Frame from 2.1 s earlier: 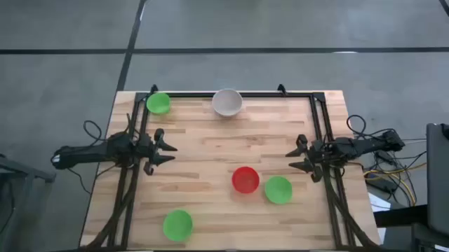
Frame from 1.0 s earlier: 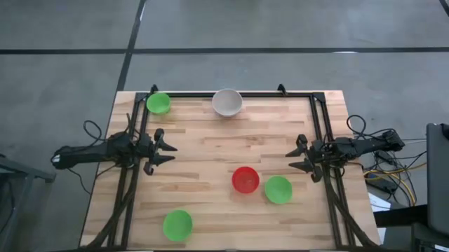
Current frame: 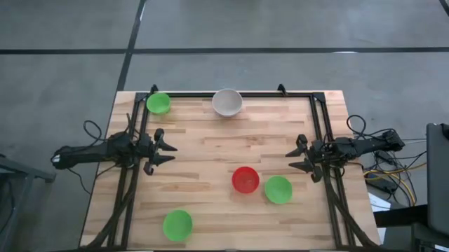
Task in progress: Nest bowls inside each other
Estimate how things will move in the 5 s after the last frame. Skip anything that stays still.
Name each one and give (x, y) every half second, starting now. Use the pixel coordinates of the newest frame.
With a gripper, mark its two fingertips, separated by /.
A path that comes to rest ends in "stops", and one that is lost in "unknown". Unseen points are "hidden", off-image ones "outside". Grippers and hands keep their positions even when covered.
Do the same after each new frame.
robot's left gripper: (179, 152)/(177, 159) (179, 152)/(177, 159) (179, 152)/(177, 159) (179, 152)/(177, 159) (179, 152)/(177, 159) (179, 152)/(177, 159) (179, 152)/(177, 159) (179, 150)/(177, 157) (174, 139)/(175, 145) (164, 127)/(167, 133) (150, 121)/(152, 128)

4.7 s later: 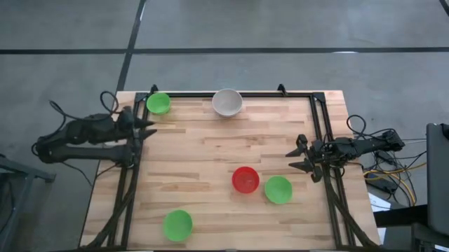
robot's left gripper: (159, 124)/(161, 131) (149, 121)/(152, 128) (158, 124)/(159, 131) (174, 130)/(174, 138) (176, 121)/(176, 128) (169, 102)/(171, 107) (164, 96)/(168, 98) (154, 88)/(159, 91) (151, 97)/(156, 99) (156, 99)/(161, 101) (159, 103)/(164, 105)

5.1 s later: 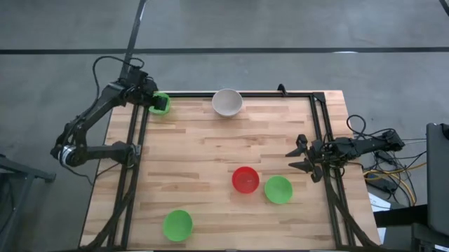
green bowl: (159, 104) (159, 104) (159, 104) (159, 104) (159, 104) (159, 105) (159, 105) (158, 107) (159, 108) (164, 102) (165, 95)
robot's left gripper: (159, 104)/(165, 105) (162, 107)/(167, 108) (163, 106)/(168, 107) (164, 108)/(170, 109) (166, 110)/(171, 111) (168, 110)/(172, 111) (168, 111)/(171, 111) (169, 112)/(169, 112) (170, 111)/(170, 111) (172, 102)/(172, 102) (172, 96)/(173, 96)

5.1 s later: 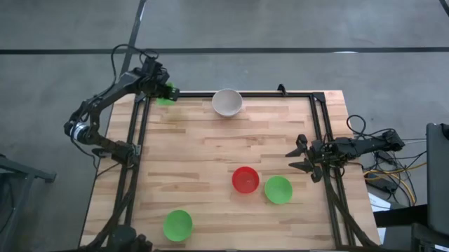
green bowl: (166, 94) (172, 84) (177, 76) (189, 76) (199, 81) (213, 91) (220, 92) (224, 91) (225, 92) (225, 95) (225, 99)
robot's left gripper: (173, 95)/(174, 95) (177, 85)/(178, 85) (182, 81)/(182, 81) (192, 84)/(192, 84) (200, 89)/(200, 89) (212, 98)/(212, 98) (219, 99)/(219, 99) (224, 98)/(224, 98) (227, 97)/(227, 97) (226, 100)/(226, 100) (228, 104)/(228, 104)

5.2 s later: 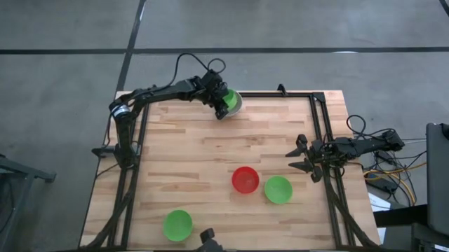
robot's left gripper: (227, 106)/(228, 106) (227, 107)/(228, 107) (228, 105)/(229, 107) (231, 99)/(232, 101) (237, 90)/(237, 92) (239, 85)/(239, 87) (229, 84)/(229, 86) (209, 93)/(209, 95) (197, 99)/(197, 101) (196, 99)/(196, 101) (191, 101)/(191, 103)

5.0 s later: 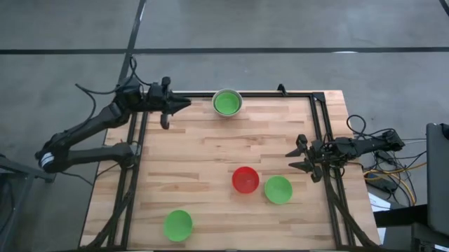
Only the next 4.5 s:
robot's right gripper: (289, 164)/(286, 157) (289, 164)/(286, 157) (289, 165)/(286, 157) (289, 164)/(286, 157) (289, 165)/(286, 157) (290, 163)/(287, 155) (292, 156)/(290, 149) (285, 153)/(285, 147) (282, 164)/(285, 158) (287, 174)/(290, 168)

